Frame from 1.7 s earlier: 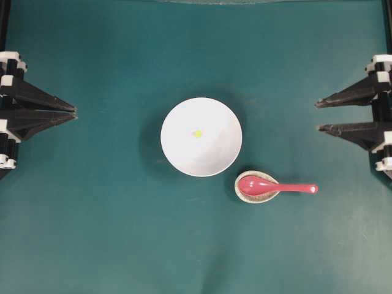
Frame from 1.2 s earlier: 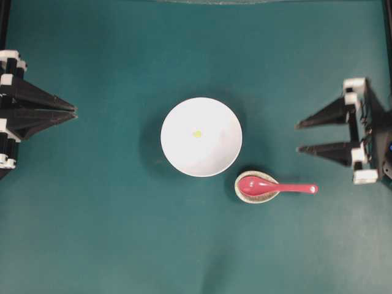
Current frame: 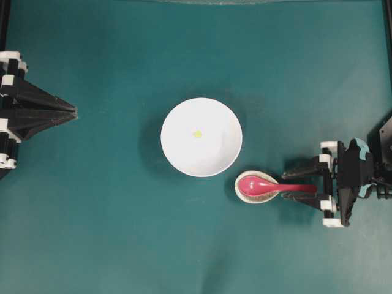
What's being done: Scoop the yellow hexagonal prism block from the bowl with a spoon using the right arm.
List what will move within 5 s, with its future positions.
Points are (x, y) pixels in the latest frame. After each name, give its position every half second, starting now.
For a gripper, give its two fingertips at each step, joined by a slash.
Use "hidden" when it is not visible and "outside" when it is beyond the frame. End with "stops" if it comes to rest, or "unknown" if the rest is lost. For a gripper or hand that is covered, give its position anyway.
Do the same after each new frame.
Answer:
red spoon: (276, 187) (276, 187) (276, 187) (273, 185) (268, 162) (261, 130) (252, 131) (243, 132) (236, 133) (224, 132) (210, 129)
yellow hexagonal block: (197, 134) (197, 134) (197, 134) (197, 134) (197, 134) (197, 133) (198, 133) (198, 133) (198, 133) (194, 133) (186, 130)
robot's right gripper: (288, 203)/(288, 170) (290, 206)/(288, 172) (289, 204)/(287, 175) (289, 202)/(287, 180) (283, 172)/(282, 147) (282, 134)/(281, 112) (263, 132)/(261, 111) (248, 133)/(245, 112) (243, 137)/(240, 117) (232, 137)/(229, 117) (219, 133)/(216, 113)

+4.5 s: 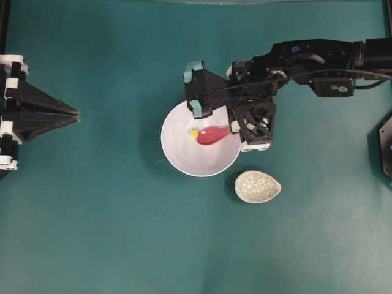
red spoon: (225, 132) (211, 129) (201, 129) (201, 129) (206, 126) (209, 122) (215, 117) stops
yellow hexagonal block: (194, 133) (186, 130) (180, 130) (179, 131) (182, 128) (185, 123) (190, 119) stops
robot's right gripper: (233, 137)/(229, 117) (219, 133)/(216, 113) (209, 137)/(206, 116) (211, 137)/(207, 116) (216, 133)/(212, 111) (221, 132)/(218, 108) (233, 128)/(230, 103) stops

